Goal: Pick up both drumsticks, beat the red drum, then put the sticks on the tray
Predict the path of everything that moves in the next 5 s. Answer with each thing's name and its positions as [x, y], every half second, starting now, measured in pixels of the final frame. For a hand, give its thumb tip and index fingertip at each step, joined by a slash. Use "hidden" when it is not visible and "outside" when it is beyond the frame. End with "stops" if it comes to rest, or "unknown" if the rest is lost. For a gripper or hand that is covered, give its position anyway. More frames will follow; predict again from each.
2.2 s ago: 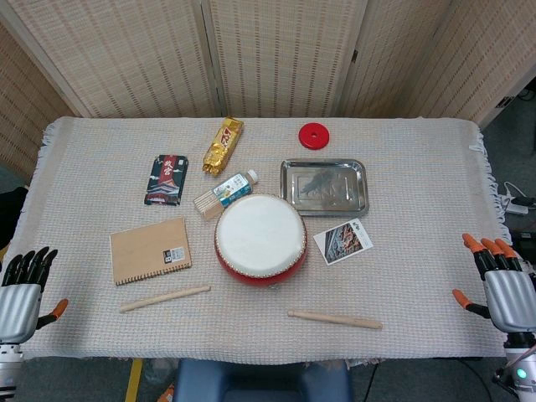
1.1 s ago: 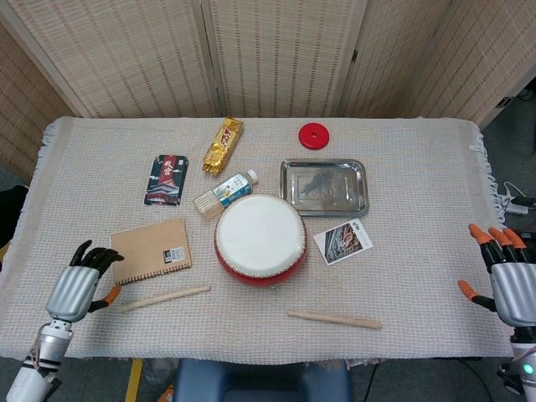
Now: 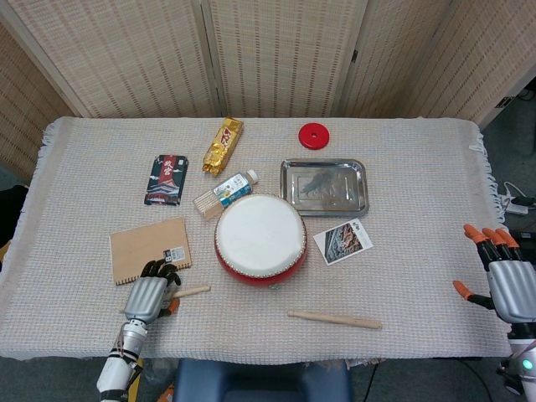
wooden drumstick: [165, 299] [165, 299] [163, 293] [155, 278] [141, 267] [133, 273] [131, 279] [132, 282] [132, 283] [131, 284] [130, 288]
left robot hand: [178, 300]/[179, 284] [179, 299]/[181, 287] [178, 292]/[179, 282] [163, 276]/[165, 267] [138, 257]/[146, 257] [133, 257]/[143, 268] [142, 267]/[143, 279] [149, 274]/[144, 280] [157, 282]/[144, 283] [160, 284]/[142, 286] [163, 291]/[140, 297]

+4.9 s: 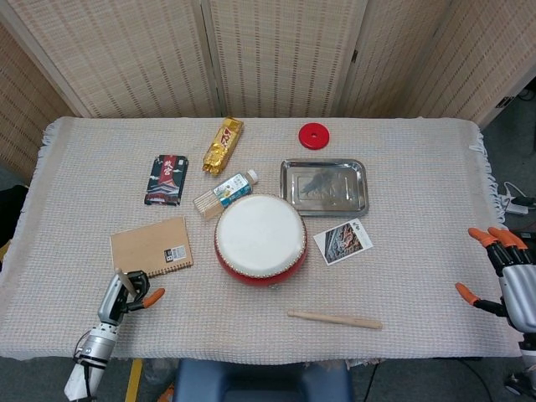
wooden drumstick: [335, 319] [335, 319] [335, 319] [335, 319] [335, 319] [335, 319] [335, 319] [333, 313] [336, 295] [340, 270] [351, 255]
left robot hand: [163, 290]/[140, 296] [163, 295]/[139, 301] [154, 290]/[138, 301] [142, 281]/[129, 294] [125, 270]/[114, 282] [121, 270]/[110, 283] [123, 274]/[112, 286] [120, 276]/[110, 288] [119, 276]/[108, 288] [124, 277]/[113, 289] [128, 279]/[116, 291]
right robot hand: [456, 284]/[469, 229] [454, 284]/[466, 229] [454, 284]/[466, 229] [431, 295]/[435, 245] [375, 315]/[368, 283] [335, 325]/[328, 308] [324, 323]/[317, 311] [320, 319]/[315, 309] [326, 297]/[324, 285] [346, 270]/[342, 259] [354, 257]/[341, 255]

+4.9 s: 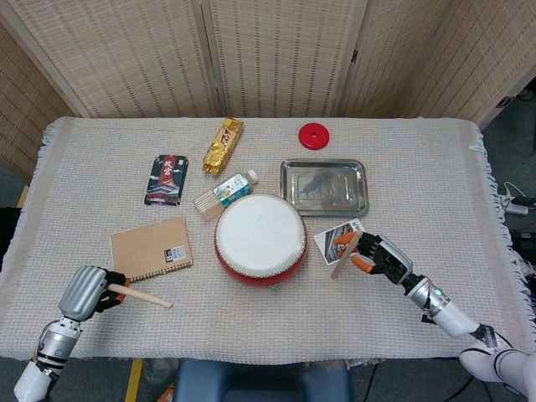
wooden drumstick: [130, 292] [129, 293] [129, 295] [127, 295] [126, 295] [124, 293] [131, 271] [154, 241] [177, 225] [187, 226] [193, 231]
wooden drumstick: [347, 255] [361, 257] [361, 262] [353, 264] [333, 259] [338, 265] [348, 249] [344, 214] [330, 210] [329, 218] [315, 213]
left robot hand: [128, 279]/[116, 291] [128, 281]/[115, 292] [127, 282]/[114, 293] [126, 282]/[113, 294] [125, 282]/[112, 294] [123, 281]/[111, 292] [126, 257]/[115, 268] [146, 229]/[136, 238] [167, 220]/[158, 225] [178, 219]/[169, 225] [183, 223]/[175, 230]
right robot hand: [353, 258]/[341, 254] [352, 263]/[343, 261] [339, 279]/[340, 273] [325, 286]/[334, 280] [313, 286]/[332, 281] [318, 276]/[337, 280] [342, 258]/[354, 260] [339, 222]/[348, 227] [329, 219]/[338, 223] [327, 227]/[336, 230] [313, 220]/[323, 225]

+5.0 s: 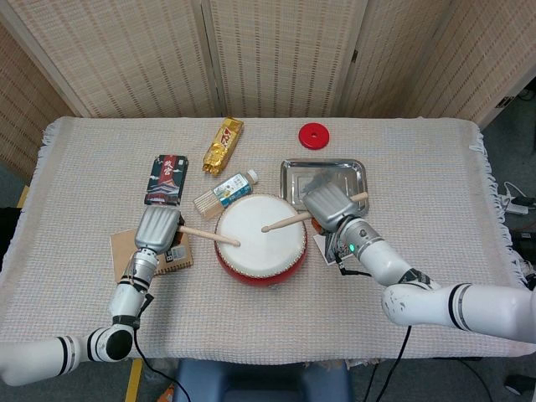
wooden drumstick: [193, 231] [194, 232] [196, 231] [192, 225] [192, 225] [196, 229] [188, 219] [187, 217] [196, 226] [193, 221] [197, 226]
left robot hand: [183, 223]/[175, 230] [185, 223]/[176, 231] [186, 222]/[178, 230] [182, 216]/[174, 223] [182, 217]/[173, 224] [186, 221]/[178, 228] [178, 212]/[170, 217] [177, 210]/[169, 216] [187, 218]/[178, 225] [184, 215]/[175, 221] [187, 219]/[179, 225]

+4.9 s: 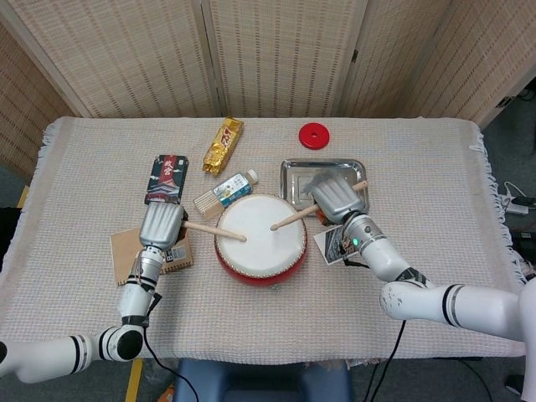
wooden drumstick: [197, 226] [195, 226] [187, 220] [172, 220] [163, 220] [157, 220] [157, 220] [160, 218] [180, 218] [203, 216] [223, 216]
wooden drumstick: [319, 207] [318, 212] [325, 206] [337, 193] [336, 187] [335, 185] [335, 194] stops
left robot hand: [188, 219]/[179, 225] [185, 218]/[176, 224] [177, 213]/[168, 219] [161, 211]/[151, 219] [152, 212]/[143, 219] [147, 212]/[137, 219] [147, 211]/[137, 219] [150, 210]/[140, 217] [168, 210]/[159, 216] [190, 209]/[182, 214] [208, 209]/[201, 213]
right robot hand: [317, 213]/[328, 219] [316, 218]/[326, 223] [324, 212]/[333, 218] [334, 200]/[343, 205] [334, 192]/[342, 197] [334, 189]/[338, 187] [335, 200]/[332, 169] [332, 203]/[324, 160] [309, 216]/[292, 175] [292, 229]/[272, 191] [273, 238]/[257, 204]

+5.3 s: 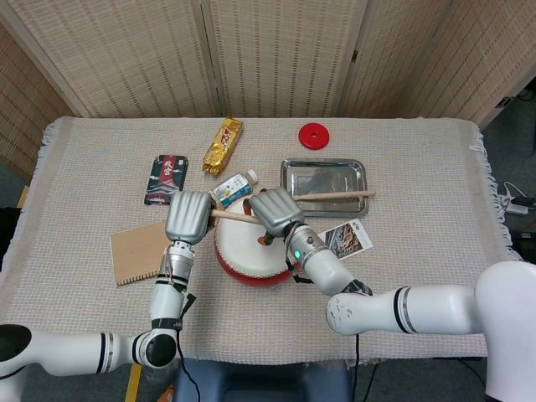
wooden drumstick: [231, 216] [232, 217] [228, 218] [227, 216] [232, 215] [235, 216] [240, 216] [244, 216] [257, 211] [296, 198] [332, 188]
left robot hand: [216, 210]/[209, 213] [219, 211]/[211, 213] [219, 213]/[213, 214] [220, 213]/[214, 212] [220, 214]/[215, 208] [219, 216]/[213, 192] [219, 213]/[221, 181] [217, 213]/[223, 169] [210, 214]/[214, 165] [193, 213]/[193, 164] [178, 213]/[175, 163]
right robot hand: [260, 240]/[247, 211] [248, 235]/[245, 217] [242, 232]/[242, 217] [241, 229]/[242, 217] [241, 223]/[245, 215] [242, 220]/[247, 215] [248, 219]/[252, 214] [254, 219]/[257, 214] [272, 214]/[276, 209] [312, 202]/[315, 195] [348, 192]/[349, 183]

